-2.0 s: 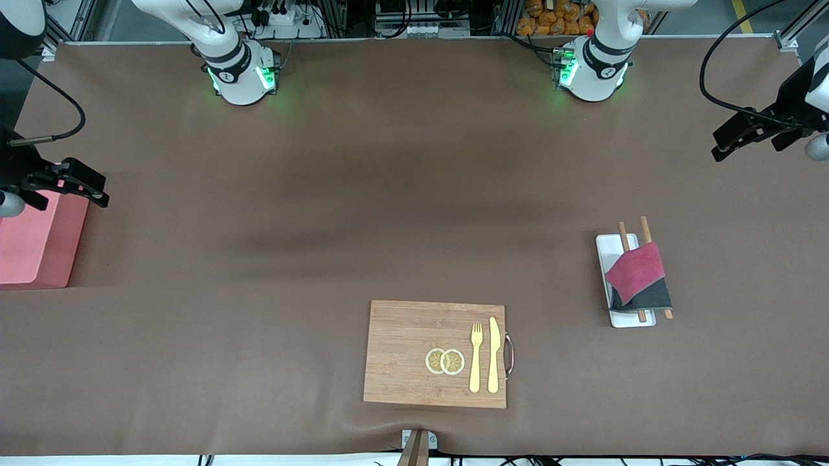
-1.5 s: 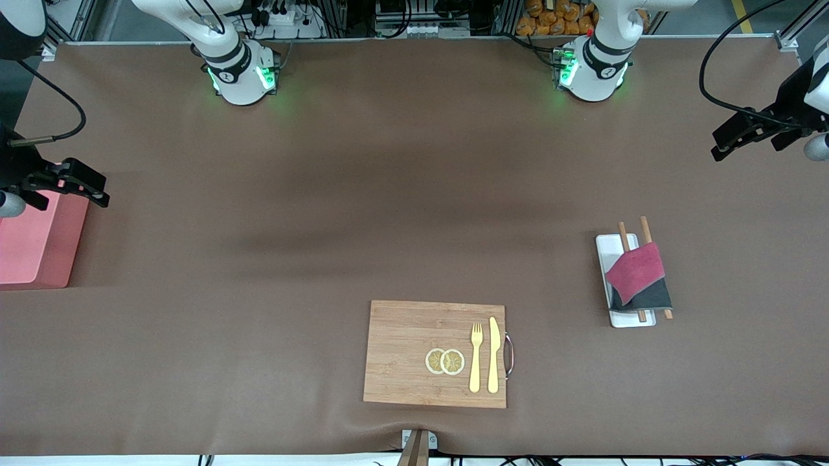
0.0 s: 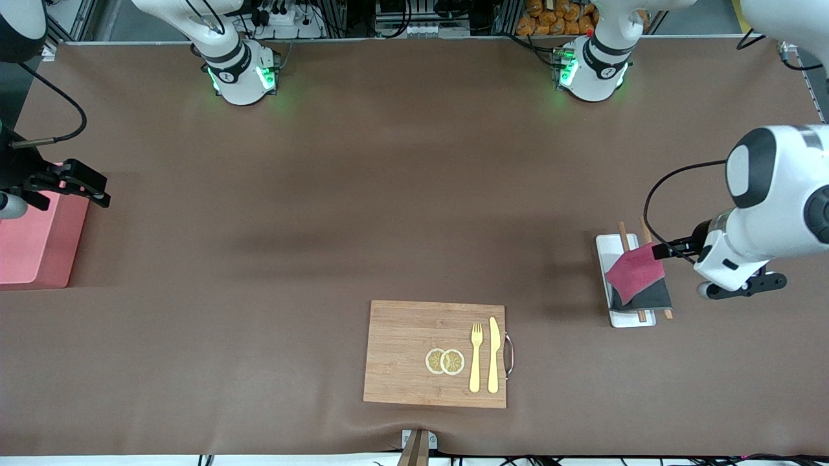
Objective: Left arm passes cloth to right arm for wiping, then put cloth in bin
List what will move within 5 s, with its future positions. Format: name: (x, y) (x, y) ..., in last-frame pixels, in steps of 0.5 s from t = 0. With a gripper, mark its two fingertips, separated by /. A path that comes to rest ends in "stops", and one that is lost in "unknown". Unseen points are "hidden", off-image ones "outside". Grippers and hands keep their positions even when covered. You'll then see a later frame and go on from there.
pink and grey cloth: (639, 277) (639, 277) (639, 277) (639, 277) (639, 277) (636, 277) (635, 277) (636, 277) (599, 267) (508, 253) (400, 238)
robot's left gripper: (659, 253)/(699, 246) (659, 268)/(689, 262) (650, 274)/(676, 268) (649, 276)/(669, 271) (646, 276)/(663, 273) (649, 276)/(660, 274) (653, 276)/(659, 275) (654, 276)/(656, 276) (617, 262)/(618, 262) (521, 234)/(522, 234) (407, 236)/(408, 235)
robot's right gripper: (50, 205)/(106, 202) (51, 204)/(106, 201) (53, 202)/(108, 199) (55, 200)/(110, 197) (57, 200)/(111, 197) (58, 201)/(112, 198) (63, 201)/(117, 197) (85, 187)/(134, 188) (87, 185)/(135, 187) (128, 164)/(168, 178) (211, 136)/(239, 168)

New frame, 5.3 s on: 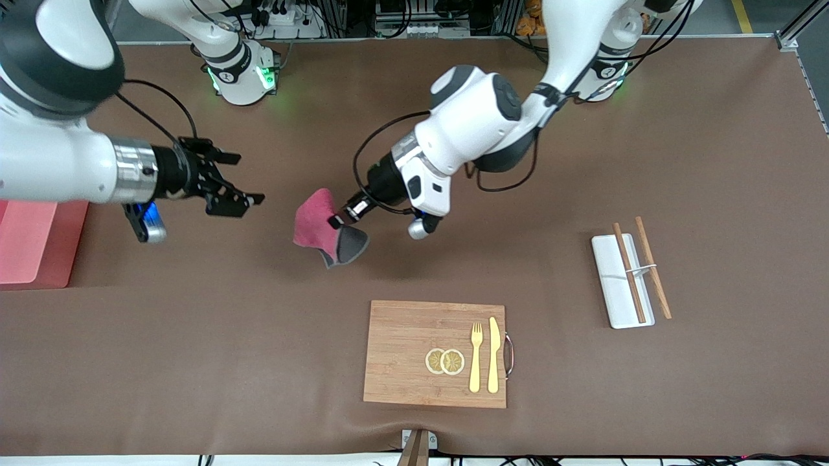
pink and grey cloth: (326, 228) (297, 221) (294, 215) (312, 218) (330, 231) (347, 242) (309, 248) (236, 265) (134, 270) (182, 263) (246, 255)
robot's left gripper: (331, 224)/(332, 223) (295, 213)/(296, 212) (294, 216)/(295, 214) (302, 232)/(303, 219) (357, 245)/(366, 207) (434, 232)/(452, 196) (552, 209)/(584, 180) (632, 194)/(680, 174) (680, 185)/(733, 174) (706, 169)/(759, 160) (718, 170)/(771, 160)
robot's right gripper: (241, 161)/(263, 198) (260, 201)/(274, 241) (289, 211)/(297, 233) (309, 220)/(309, 221) (307, 224)/(308, 225) (331, 243)/(331, 243) (295, 256)/(296, 256) (222, 271)/(223, 271) (118, 279)/(119, 279) (125, 282)/(126, 282) (216, 279)/(217, 278)

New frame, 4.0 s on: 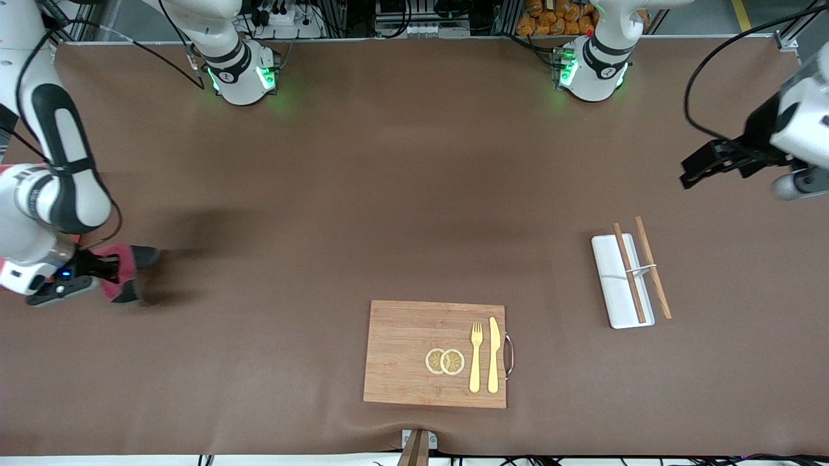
pink and grey cloth: (124, 271) (188, 263) (252, 255) (308, 248) (289, 250) (174, 243) (90, 238) (62, 241) (35, 245) (20, 247) (21, 247)
robot's left gripper: (686, 184)/(739, 173) (707, 169)/(760, 160) (719, 169)/(772, 160) (719, 168)/(773, 159) (714, 168)/(767, 159) (708, 170)/(761, 162) stops
robot's right gripper: (110, 280)/(111, 279) (134, 282)/(135, 282) (224, 278)/(225, 277) (309, 260)/(310, 260) (277, 264)/(278, 264) (177, 250)/(178, 250) (31, 230)/(31, 230) outside outside outside/(11, 243) outside

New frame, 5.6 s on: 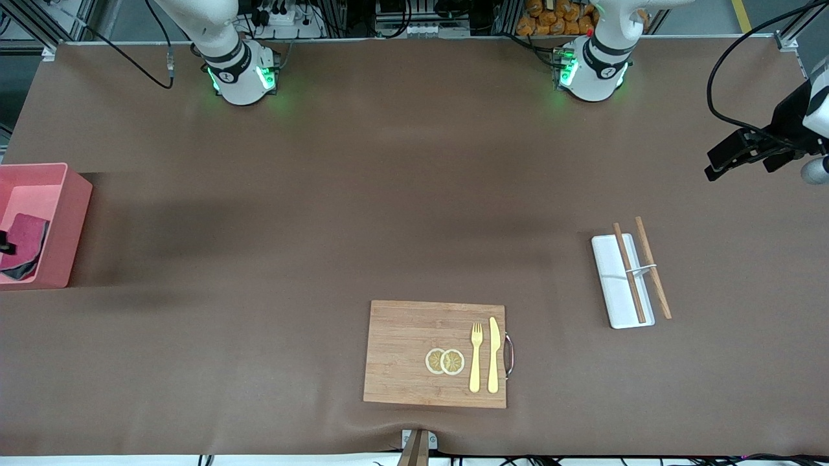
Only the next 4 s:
robot's right gripper: outside/(14, 251) (52, 256)/(99, 255) (118, 219)/(165, 226) (58, 188)/(108, 189) (54, 171)/(106, 171) (65, 177)/(117, 175) stops

